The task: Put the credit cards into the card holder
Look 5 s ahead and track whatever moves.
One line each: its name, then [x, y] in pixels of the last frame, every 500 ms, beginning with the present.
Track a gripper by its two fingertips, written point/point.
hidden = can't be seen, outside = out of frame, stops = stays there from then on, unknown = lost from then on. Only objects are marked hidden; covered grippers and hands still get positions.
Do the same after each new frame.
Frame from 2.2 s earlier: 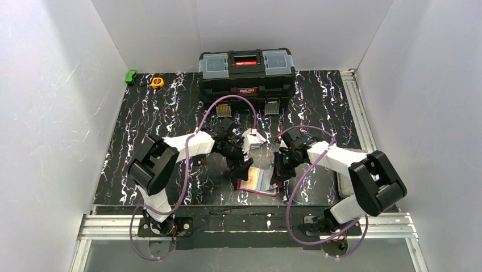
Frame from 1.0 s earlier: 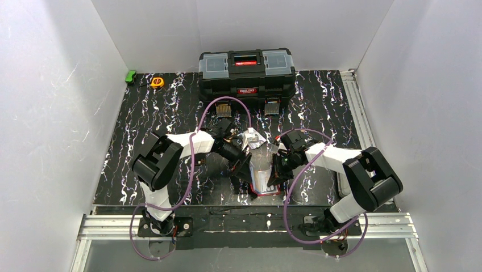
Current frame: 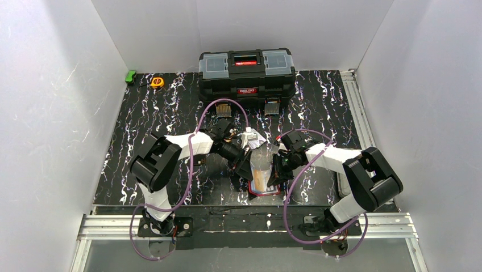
red card holder: [264, 182] [261, 183] [258, 180] [255, 176] [251, 169] [247, 176] [243, 186] stops
silver credit card: [267, 180] [267, 180] [272, 172] [278, 163] [264, 166] [258, 170] [255, 175] [254, 180] [252, 185] stops
left gripper: [247, 179]/[252, 179] [245, 178]/[250, 179] [243, 175]/[247, 176] [241, 171]/[245, 171] [239, 163]/[242, 164] [234, 170]/[238, 171] [229, 179]/[233, 180] [225, 179]/[232, 180] [220, 182]/[228, 179] [223, 186]/[229, 179] [226, 187]/[231, 179]
right gripper: [267, 185]/[270, 186] [267, 185]/[270, 186] [272, 176]/[275, 177] [278, 164]/[281, 165] [264, 169]/[267, 170] [258, 173]/[261, 174] [255, 177]/[258, 178] [255, 183]/[258, 184] [254, 189]/[257, 190] stops

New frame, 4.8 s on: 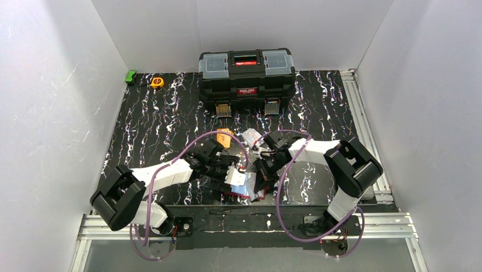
red card holder: [244, 185] [247, 181] [247, 180] [248, 179] stops
silver credit card: [252, 186] [254, 182] [253, 179] [251, 176] stops
left gripper: [224, 187]/[230, 180] [228, 186]/[233, 178] [229, 185]/[234, 176] [232, 183]/[236, 175] [232, 183]/[236, 176] [226, 187]/[230, 181] [230, 184]/[234, 177] stops
right gripper: [254, 190]/[257, 191] [255, 187]/[258, 187] [254, 184]/[257, 185] [252, 182]/[255, 182] [252, 180]/[255, 181] [252, 180]/[255, 181] [252, 180]/[255, 181] [252, 180]/[255, 181] [252, 179]/[255, 180] stops

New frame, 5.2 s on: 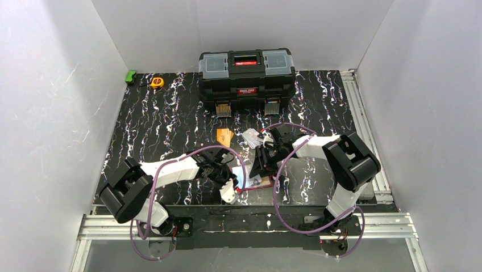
right gripper: [249, 177]/[260, 177] [253, 177]/[259, 178] [255, 178]/[258, 179] [254, 179]/[257, 180] [251, 180]/[257, 180] [249, 179]/[258, 179] [250, 174]/[258, 173] [251, 170]/[258, 169] [251, 168]/[257, 167] [249, 168]/[257, 167] [252, 163]/[264, 161]

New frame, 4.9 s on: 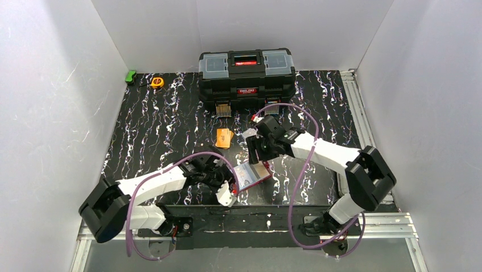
left gripper: [231, 186]/[235, 180] [233, 185]/[237, 179] [234, 184]/[238, 178] [237, 179]/[241, 172] [245, 171]/[248, 161] [247, 174]/[251, 166] [246, 182]/[250, 176] [249, 185]/[253, 179] stops
right gripper: [251, 163]/[264, 161] [258, 163]/[266, 162] [264, 163]/[268, 162] [264, 163]/[268, 162] [264, 164]/[268, 163] [263, 170]/[267, 170] [262, 178]/[265, 179] [263, 179]/[266, 180] [265, 178]/[268, 178] stops

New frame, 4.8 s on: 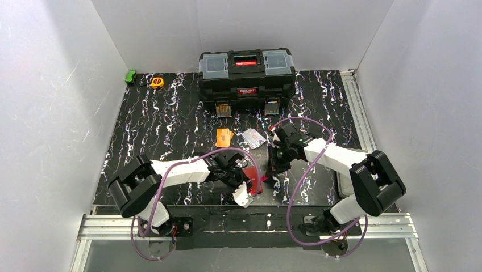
left gripper: [247, 186]/[251, 180] [246, 187]/[249, 181] [246, 187]/[249, 181] [245, 187]/[249, 181] [245, 188]/[249, 182] [245, 189]/[248, 183] [243, 187]/[247, 180] [240, 173]/[244, 163] [239, 159]/[241, 154] [226, 170]/[229, 163] [233, 180]/[237, 173]
right gripper: [266, 176]/[269, 177] [267, 174]/[270, 175] [266, 174]/[269, 175] [265, 175]/[268, 175] [261, 175]/[264, 176] [256, 175]/[259, 176] [254, 177]/[257, 177] stops

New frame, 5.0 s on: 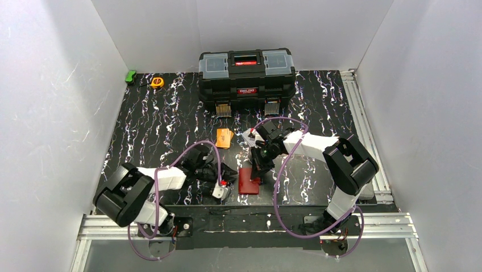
left gripper: [233, 180]/[237, 173] [237, 185]/[243, 177] [241, 189]/[248, 180] stops

